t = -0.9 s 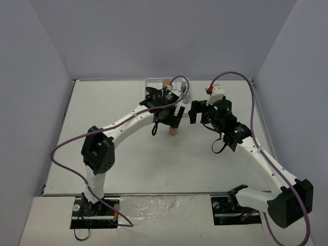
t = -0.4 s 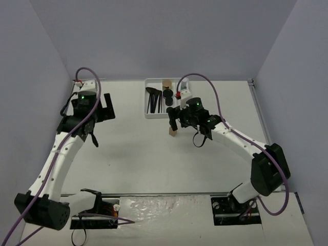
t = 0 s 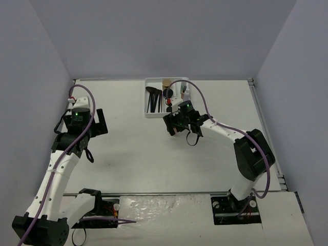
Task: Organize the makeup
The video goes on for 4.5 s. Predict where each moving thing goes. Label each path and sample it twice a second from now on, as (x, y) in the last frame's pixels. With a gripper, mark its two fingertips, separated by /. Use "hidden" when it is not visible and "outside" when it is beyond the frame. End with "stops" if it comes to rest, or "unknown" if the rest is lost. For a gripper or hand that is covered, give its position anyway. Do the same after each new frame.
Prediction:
beige foundation bottle: (173, 130) (173, 130) (173, 130) hidden (186, 105) stops
robot's left gripper: (83, 130)/(103, 126) (84, 135)/(104, 132) (85, 134)/(104, 131) (85, 134)/(105, 131) (85, 134)/(105, 131) (86, 134)/(105, 131) (86, 134)/(106, 131) (88, 134)/(107, 131) (79, 123)/(101, 120) (74, 126)/(97, 123)
robot's right gripper: (168, 130)/(178, 123) (168, 130)/(175, 125) (171, 124)/(175, 122) (183, 90)/(187, 90) (183, 102)/(187, 102) (184, 102)/(188, 102) (181, 102)/(193, 102) (184, 96)/(200, 97) (216, 93)/(237, 96) (239, 111)/(262, 115)

